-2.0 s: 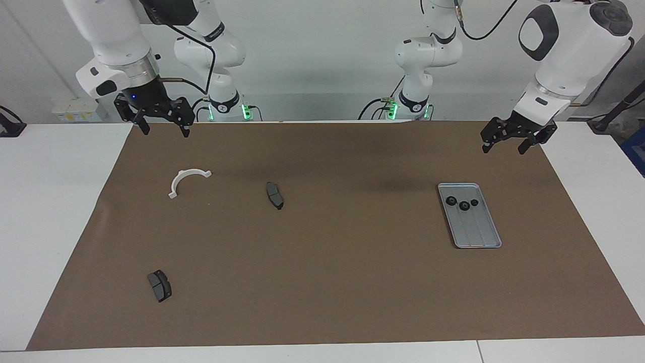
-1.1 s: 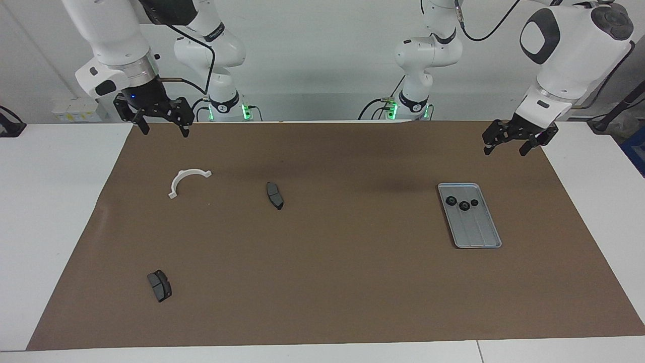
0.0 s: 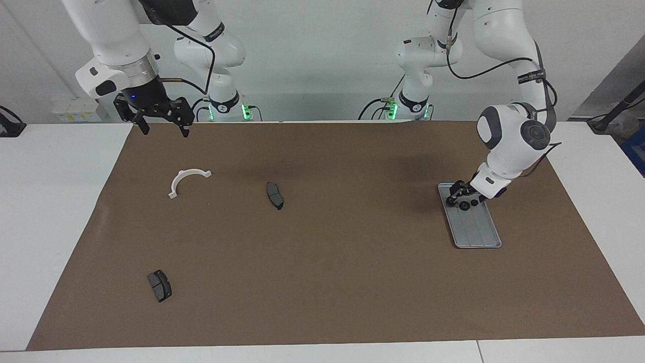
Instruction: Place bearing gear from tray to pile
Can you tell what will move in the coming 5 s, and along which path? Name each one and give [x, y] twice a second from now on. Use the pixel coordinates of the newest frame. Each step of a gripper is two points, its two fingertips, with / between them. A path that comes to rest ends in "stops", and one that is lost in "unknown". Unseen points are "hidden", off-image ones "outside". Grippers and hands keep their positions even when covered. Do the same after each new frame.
black bearing gear: [465, 206] [465, 206] [465, 206] [465, 206] [465, 206] [464, 206] [464, 207] [414, 206] [358, 203] [332, 200] [330, 200]
robot's left gripper: [455, 200]/[481, 200] [460, 205]/[480, 205] [460, 207]/[478, 207] [459, 208]/[474, 208] [459, 208]/[470, 208] [460, 207]/[470, 207] [464, 208]/[474, 208] [414, 209]/[424, 207] [349, 208]/[358, 206] [324, 197]/[335, 195] [344, 209]/[369, 203]
robot's right gripper: [148, 132]/[185, 134] [148, 132]/[185, 134] [148, 132]/[185, 134] [148, 132]/[185, 134] [148, 132]/[185, 134] [148, 132]/[185, 134] [149, 132]/[185, 134] [149, 132]/[186, 134] [149, 135]/[186, 138] [161, 149]/[197, 150] [205, 165]/[239, 166]

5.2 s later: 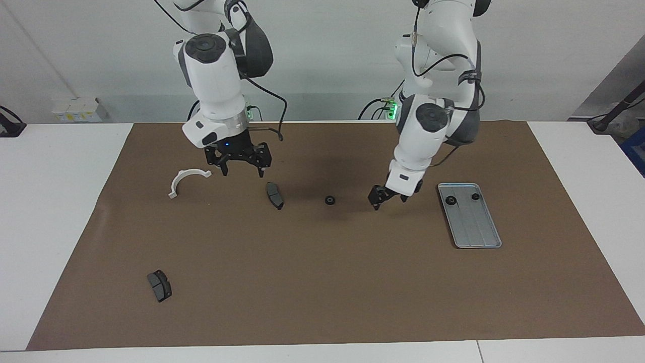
black bearing gear: [330, 200] [330, 200] [330, 200] [330, 200] [330, 200] [329, 202] [311, 207] [259, 219] [217, 227] [183, 228] [182, 224]
robot's left gripper: [377, 208]/[402, 201] [435, 197]/[461, 195] [442, 202]/[465, 196] [444, 208]/[458, 194] [451, 213]/[459, 196] [449, 213]/[455, 199] [450, 211]/[454, 200] [449, 210]/[455, 196] [449, 209]/[454, 196] [449, 207]/[452, 200] [456, 212]/[460, 204]
robot's right gripper: [228, 174]/[261, 175] [285, 193]/[315, 195] [316, 203]/[344, 204] [320, 204]/[346, 205] [320, 205]/[342, 206] [326, 206]/[335, 206] [318, 210]/[327, 211] [254, 222]/[263, 223] [215, 228]/[224, 229] [177, 229]/[186, 230] [174, 227]/[186, 228]

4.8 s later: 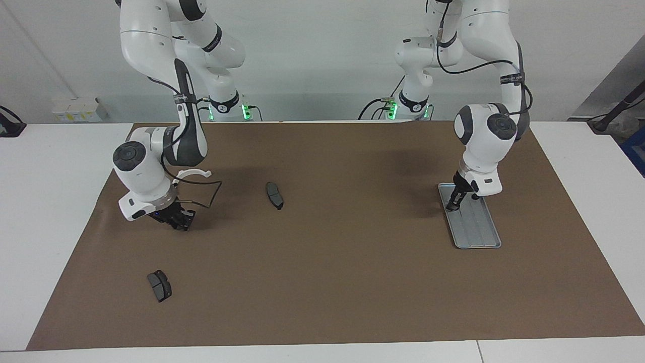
black bearing gear: [453, 206] [440, 208] [368, 203] [324, 207] [323, 208] [322, 208] [322, 208] [322, 208] [322, 208] [323, 208] [315, 212]
robot's left gripper: [450, 210]/[453, 203] [445, 213]/[450, 206] [366, 205]/[374, 201] [320, 200]/[333, 197] [348, 209]/[368, 201] [431, 199]/[453, 195] [467, 198]/[485, 197] [465, 199]/[480, 197] [468, 197]/[482, 195] [468, 197]/[481, 194] [468, 197]/[476, 195]
robot's right gripper: [177, 227]/[186, 228] [167, 226]/[190, 229] [171, 220]/[201, 222] [200, 207]/[231, 209] [233, 202]/[263, 205] [278, 202]/[307, 205] [306, 211]/[334, 215] [313, 210]/[340, 214] [313, 209]/[335, 213] [317, 210]/[332, 213] [312, 215]/[322, 217]

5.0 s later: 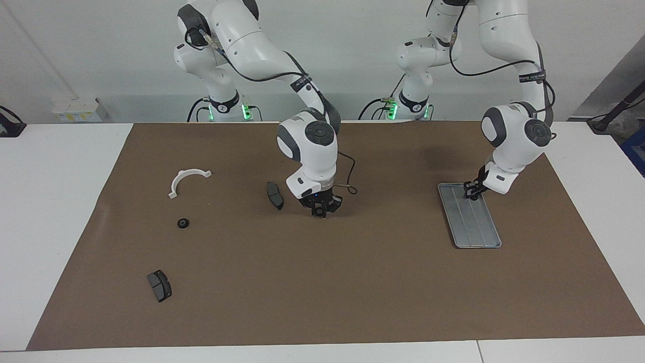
black bearing gear: [319, 212] [279, 209] [258, 206] [236, 200] [226, 197] stops
small black bearing gear: [474, 197] [472, 197] [460, 198] [416, 198] [371, 198] [346, 198] [330, 202] stops
robot's left gripper: [468, 197]/[476, 195] [468, 198]/[473, 196] [469, 202]/[474, 200] [423, 203]/[428, 201] [352, 198]/[357, 195] [323, 196]/[328, 194] [334, 202]/[348, 195] [421, 192]/[433, 187] [489, 174]/[511, 171] [501, 169]/[533, 165] [482, 168]/[516, 166]
robot's right gripper: [314, 214]/[324, 216] [263, 210]/[274, 213] [226, 199]/[236, 200] [220, 196]/[229, 197] [212, 197]/[235, 199] [205, 198]/[233, 200] [212, 202]/[241, 204] [264, 208]/[293, 210] [304, 208]/[332, 211] [318, 205]/[341, 208] [320, 204]/[337, 207]

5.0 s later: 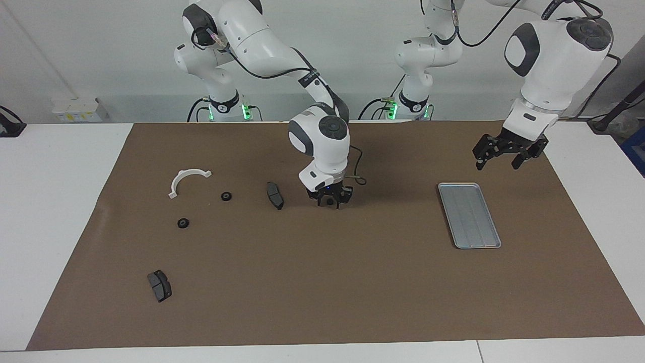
small black bearing gear: [330, 202] [330, 202] [331, 202] [331, 203] [290, 218] [247, 232] [220, 241] stops
robot's left gripper: [481, 167]/[515, 166] [493, 162]/[526, 160] [479, 158]/[513, 157] [468, 156]/[503, 156] [476, 156]/[510, 156] [490, 156]/[523, 154] stops
robot's right gripper: [320, 205]/[337, 207] [325, 205]/[338, 207] [327, 204]/[338, 205] [327, 205]/[333, 206] [267, 224]/[274, 226] [221, 239]/[228, 241] [201, 246]/[222, 250] [184, 218]/[216, 221] [167, 169]/[203, 171] [149, 135]/[187, 137] [148, 130]/[186, 132]

